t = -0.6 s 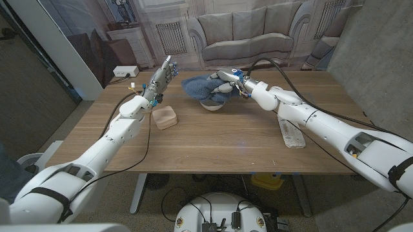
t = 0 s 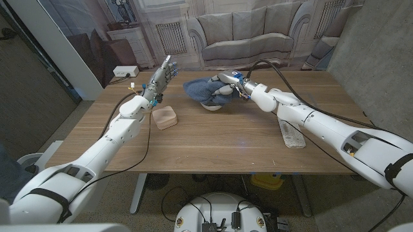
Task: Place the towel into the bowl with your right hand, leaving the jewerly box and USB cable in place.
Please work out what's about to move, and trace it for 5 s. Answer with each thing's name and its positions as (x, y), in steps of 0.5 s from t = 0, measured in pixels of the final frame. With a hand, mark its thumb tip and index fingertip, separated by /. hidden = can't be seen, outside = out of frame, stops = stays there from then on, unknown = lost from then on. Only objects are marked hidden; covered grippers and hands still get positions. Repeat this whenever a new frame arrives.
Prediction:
blue towel: (209, 90) (210, 91) (211, 92) (211, 92) (211, 93) (211, 94) (213, 95) stops

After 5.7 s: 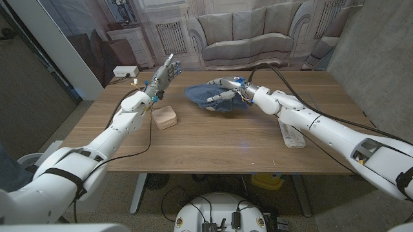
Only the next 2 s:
right robot hand: (207, 100)/(206, 84) (207, 98)/(206, 81) (206, 95)/(206, 78) (206, 90)/(205, 73) (205, 86)/(205, 69)

